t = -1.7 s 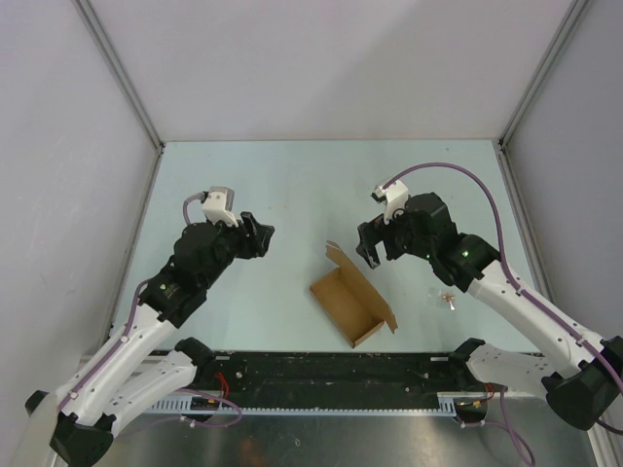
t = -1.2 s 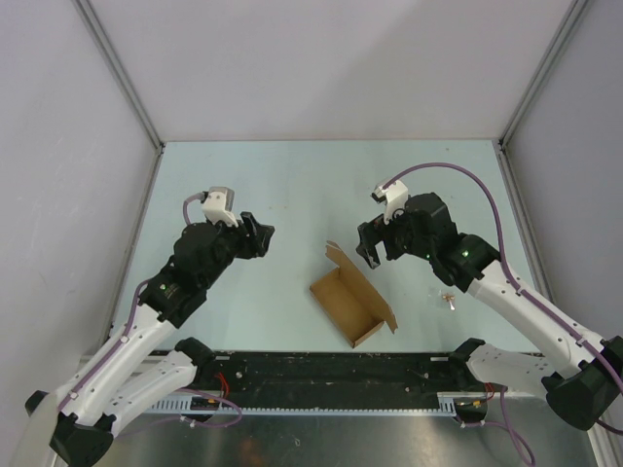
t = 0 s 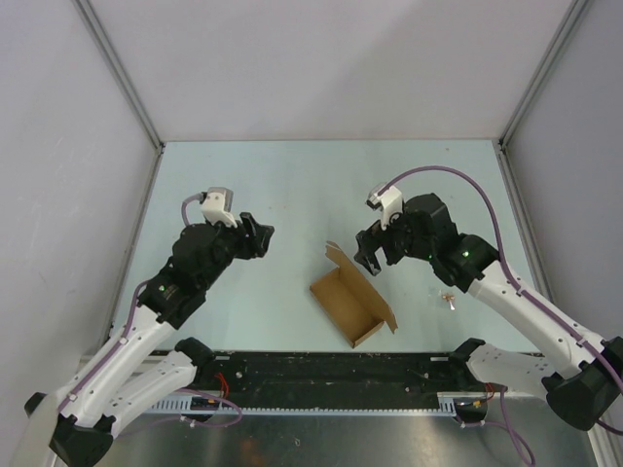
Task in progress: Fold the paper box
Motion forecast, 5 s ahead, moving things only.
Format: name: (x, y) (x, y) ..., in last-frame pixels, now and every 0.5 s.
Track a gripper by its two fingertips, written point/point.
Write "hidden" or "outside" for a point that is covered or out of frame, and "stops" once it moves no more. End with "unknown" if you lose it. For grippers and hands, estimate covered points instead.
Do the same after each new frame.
brown cardboard box: (353, 296) (353, 296) (354, 295) (356, 296) (358, 294) (359, 292) (359, 294) (358, 295) (355, 289) (349, 284) (346, 283)
robot's right gripper: (356, 257)/(379, 235) (346, 272)/(365, 248) (348, 276)/(361, 260) (356, 270)/(359, 266) (351, 262)/(351, 260) (341, 257)/(341, 250) (347, 262)/(348, 253) (353, 272)/(354, 266) (352, 264)/(352, 264) (340, 257)/(340, 255) (339, 255)/(339, 255)

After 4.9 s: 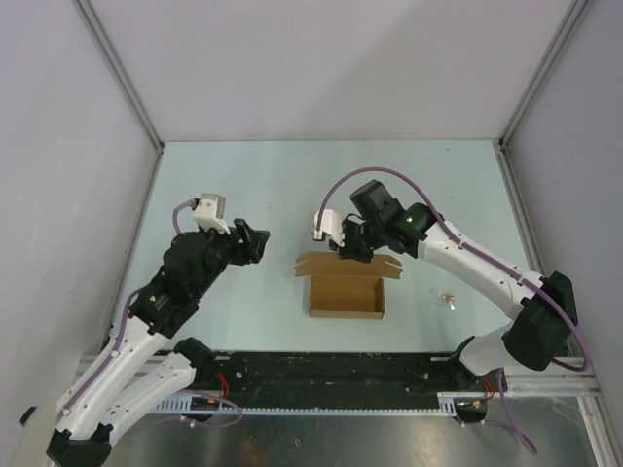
robot's right gripper: (340, 256)/(340, 256) (335, 256)/(335, 246) (379, 193)/(398, 183) (434, 254)/(459, 277) (432, 272)/(452, 300) stops

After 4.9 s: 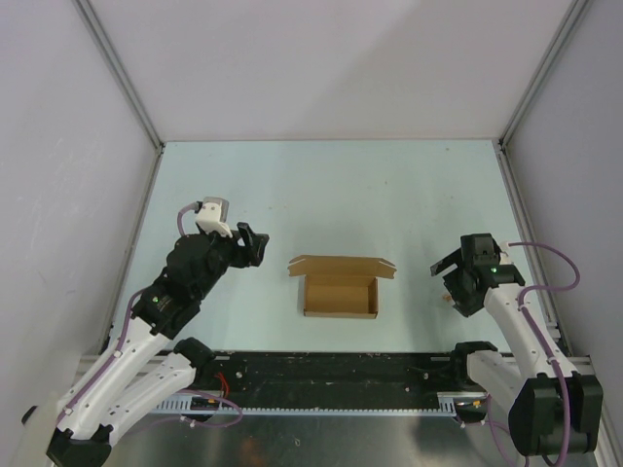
small clear bag with trinket: (445, 299) (445, 299) (445, 299) (445, 299) (445, 299) (444, 294) (435, 282) (403, 282) hidden hidden (363, 295)
robot's right gripper: (435, 275)/(455, 304) (436, 275)/(456, 303) (436, 283)/(456, 312) (436, 286)/(457, 311) (438, 287)/(455, 304) (442, 291)/(450, 299) (442, 280)/(444, 281) (401, 277)/(402, 278) (383, 300)/(385, 300) (353, 282)/(357, 281) (336, 277)/(356, 266)

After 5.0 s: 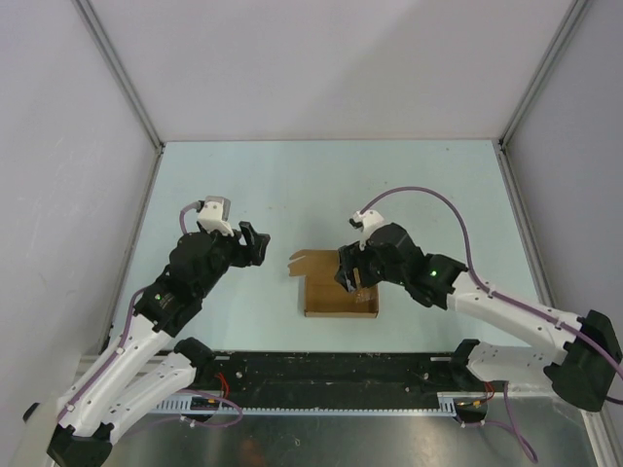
robot's left gripper: (242, 232)/(267, 235) (244, 233)/(270, 235) (263, 223)/(294, 221) (275, 249)/(302, 242) (280, 261)/(307, 253) (268, 270)/(273, 268) (273, 274)/(273, 274) (283, 272)/(283, 272) (293, 277)/(293, 277) (301, 280)/(301, 280) (307, 283)/(307, 283)
robot's right gripper: (336, 276)/(357, 265) (353, 236)/(387, 228) (390, 223)/(421, 233) (377, 240)/(407, 248) (383, 245)/(412, 255) (421, 258)/(421, 258) (406, 270)/(406, 270) (396, 278)/(396, 278) (394, 279)/(394, 279) (387, 281)/(387, 281) (381, 279)/(381, 279)

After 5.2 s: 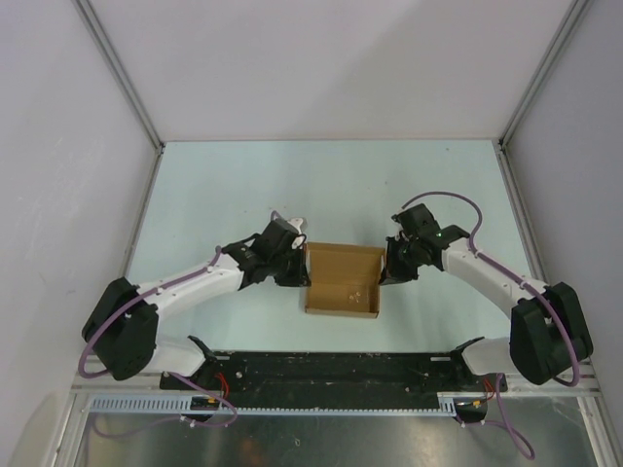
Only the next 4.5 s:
small clear bag with trinket: (356, 296) (356, 294) (352, 291) (346, 287) (346, 287) (346, 287) (346, 287) (346, 287) (348, 288) (351, 289)
robot's left gripper: (310, 284)/(310, 284) (312, 286)/(312, 286) (313, 285)/(313, 285) (315, 285)/(315, 285) (316, 275)/(316, 275) (284, 187)/(305, 184) (289, 239)/(312, 233) (293, 253)/(316, 246) (296, 259)/(318, 251) (303, 265)/(325, 259)
robot's right gripper: (380, 282)/(380, 282) (377, 278)/(377, 278) (372, 279)/(372, 279) (371, 278)/(371, 278) (399, 277)/(406, 279) (391, 228)/(413, 237) (374, 236)/(399, 246) (366, 244)/(391, 254) (362, 251)/(388, 261) (351, 255)/(376, 266)

